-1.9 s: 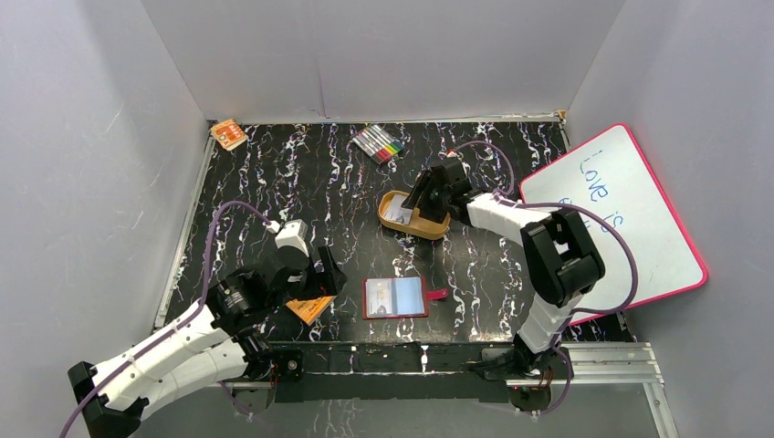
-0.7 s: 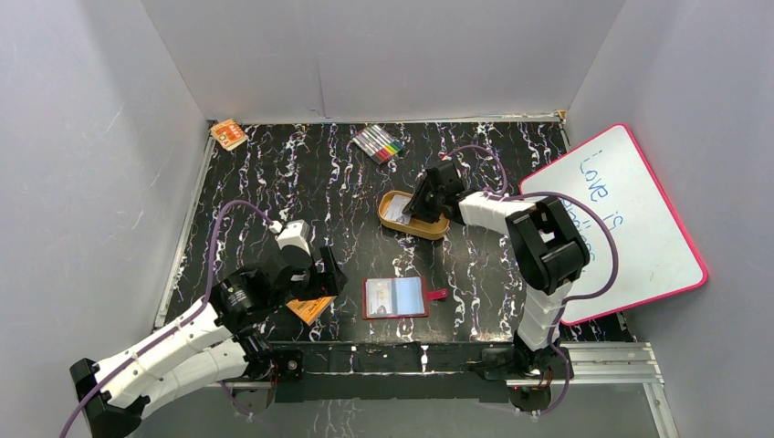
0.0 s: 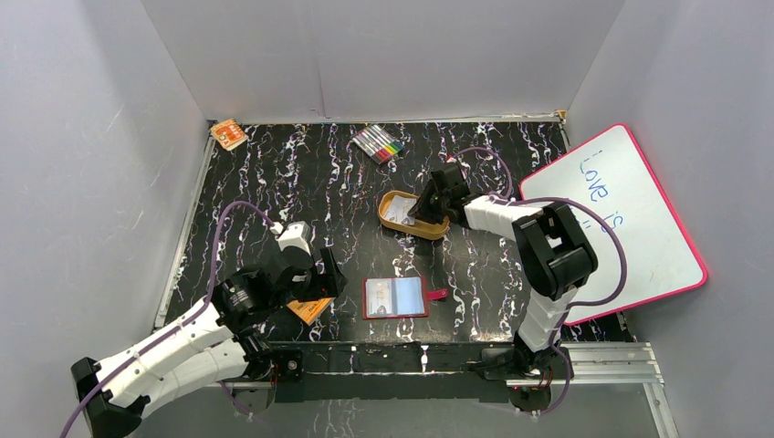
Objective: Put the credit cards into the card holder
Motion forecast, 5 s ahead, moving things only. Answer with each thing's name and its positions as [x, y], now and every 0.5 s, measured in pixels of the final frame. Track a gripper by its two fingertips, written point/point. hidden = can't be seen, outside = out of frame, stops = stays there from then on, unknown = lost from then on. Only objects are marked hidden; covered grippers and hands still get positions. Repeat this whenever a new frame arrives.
silver credit card: [403, 212] [405, 210] [408, 209] [411, 209] [414, 210] [415, 219] [413, 227] [417, 226] [423, 228] [429, 249] [436, 273]
robot's left gripper: [318, 283]/[346, 280] [318, 283]/[347, 281] [318, 283]/[346, 281] [317, 280]/[346, 276] [317, 248]/[345, 240] [329, 236]/[354, 225] [325, 235]/[349, 224] [326, 241]/[350, 229] [331, 246]/[355, 234] [333, 252]/[357, 240] [351, 269]/[376, 262]
robot's right gripper: [411, 212]/[415, 214] [413, 209]/[414, 210] [419, 209]/[419, 209] [421, 210]/[422, 210] [427, 211]/[427, 212] [424, 228]/[424, 229] [423, 228]/[423, 228] [428, 225]/[428, 225] [434, 225]/[434, 225] [434, 227]/[434, 227] [440, 238]/[440, 238]

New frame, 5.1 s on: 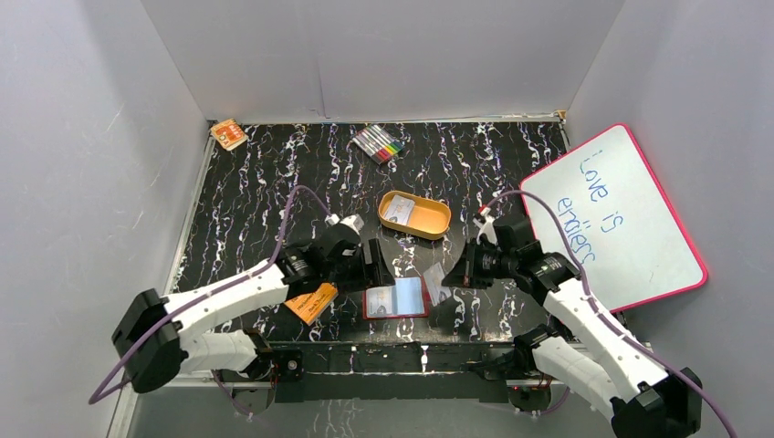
silver credit card: [437, 283] [437, 292] [438, 302] [435, 301] [431, 300] [428, 299] [425, 299] [424, 299] [422, 300] [419, 302] [414, 307]
robot's left gripper: [371, 286]/[393, 282] [391, 290]/[411, 288] [393, 291]/[412, 291] [393, 291]/[403, 292] [394, 291]/[394, 291] [394, 291]/[394, 291] [394, 291]/[394, 291] [394, 291]/[394, 291] [394, 291]/[394, 291] [393, 290]/[395, 291] [380, 289]/[398, 291]
robot's right gripper: [443, 281]/[443, 281] [443, 299]/[443, 299] [444, 300]/[444, 300] [444, 299]/[444, 299] [443, 301]/[443, 301] [436, 296]/[436, 296] [432, 295]/[432, 295] [430, 295]/[430, 295] [428, 296]/[428, 296] [422, 298]/[422, 298] [419, 300]/[419, 300]

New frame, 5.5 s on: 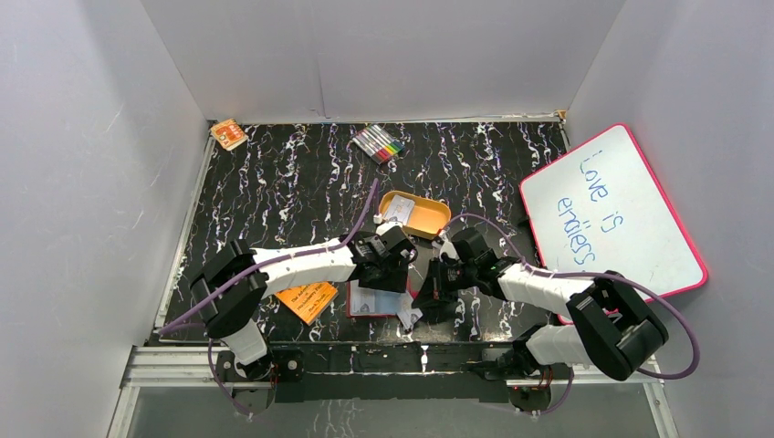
silver credit card: [409, 311] [399, 308] [388, 304] [381, 302] [377, 299] [379, 299] [389, 301] [394, 302] [390, 299] [394, 299] [394, 293]
robot's left gripper: [380, 285]/[400, 289] [373, 272]/[396, 275] [359, 279]/[382, 280] [353, 280]/[376, 281] [338, 292]/[361, 291] [337, 300]/[358, 298] [352, 300]/[370, 298] [346, 290]/[365, 288] [341, 297]/[357, 295] stops
robot's right gripper: [413, 305]/[413, 305] [405, 302]/[405, 302] [390, 301]/[390, 301] [381, 300]/[381, 300] [378, 296]/[378, 296] [388, 299]/[388, 299] [399, 301]/[399, 301] stops

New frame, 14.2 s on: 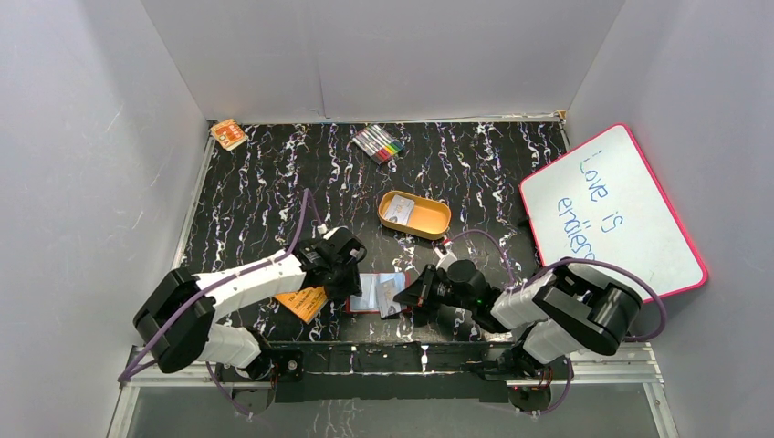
silver credit card: [389, 298] [385, 297] [381, 296] stops
robot's right gripper: [396, 297]/[396, 297] [394, 297]/[394, 297] [389, 297]/[389, 297] [384, 289]/[384, 289] [383, 288]/[383, 288] [380, 288]/[380, 288] [374, 289]/[374, 289] [369, 287]/[377, 290] [364, 286]/[373, 288] [369, 288]/[384, 289] [370, 278]/[386, 278]

